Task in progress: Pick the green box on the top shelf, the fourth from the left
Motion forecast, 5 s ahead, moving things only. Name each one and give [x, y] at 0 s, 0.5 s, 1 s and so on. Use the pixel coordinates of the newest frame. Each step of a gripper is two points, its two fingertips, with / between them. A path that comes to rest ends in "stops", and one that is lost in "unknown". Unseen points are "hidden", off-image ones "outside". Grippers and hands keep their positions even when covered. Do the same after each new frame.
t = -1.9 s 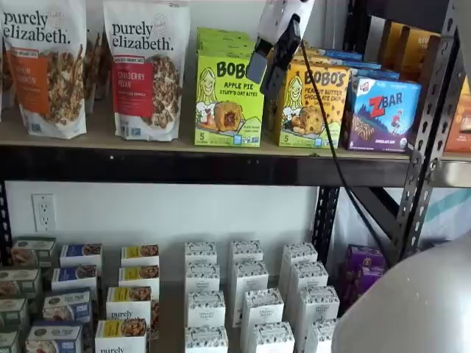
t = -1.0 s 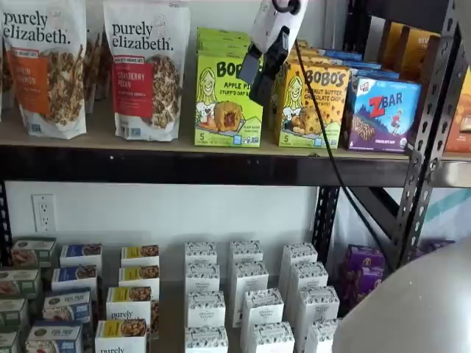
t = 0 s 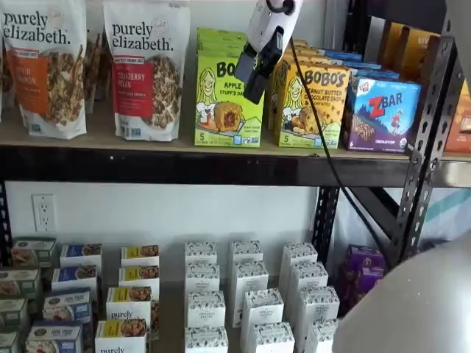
white gripper with black fingers: [241, 79]/[251, 101] [241, 72]/[250, 94] [236, 61]/[244, 85] [232, 53]/[238, 75] [234, 45]/[240, 67] [236, 41]/[242, 63] [240, 42]/[246, 63] [246, 48]/[252, 69] [248, 55]/[255, 75] [247, 60]/[254, 79] [248, 63]/[254, 82]

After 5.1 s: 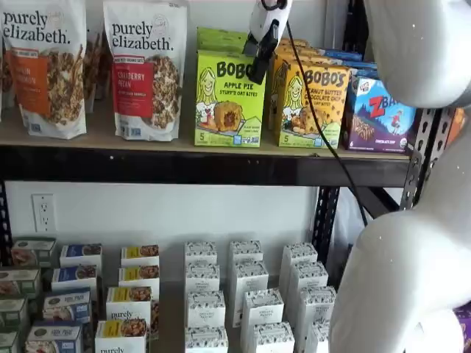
green Bobo's apple pie box: [230, 100] [230, 100] [230, 100] [230, 100] [229, 99] [229, 98] [230, 97] [231, 96] [235, 100] [240, 104] [246, 111]
white gripper with black fingers: [248, 64]/[255, 82] [249, 67]/[255, 82] [249, 68]/[253, 81] [249, 70]/[251, 81] [248, 71]/[250, 82] [249, 70]/[250, 80] [250, 68]/[252, 79] [251, 67]/[253, 77] [255, 69]/[256, 80] [260, 72]/[262, 82] [267, 77]/[269, 88]

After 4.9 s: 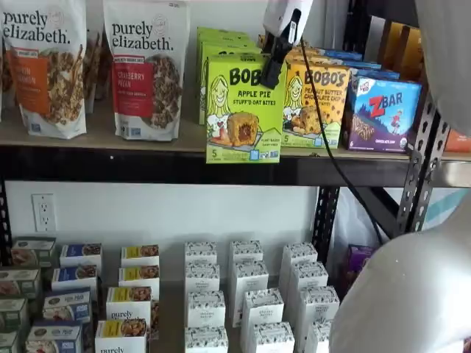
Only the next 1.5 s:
green Bobo's apple pie box: [245, 109] [252, 118] [258, 126] [263, 133]
white gripper with black fingers: [266, 76]/[268, 87] [273, 83]/[275, 95] [279, 91]/[282, 103] [285, 97]/[288, 110]

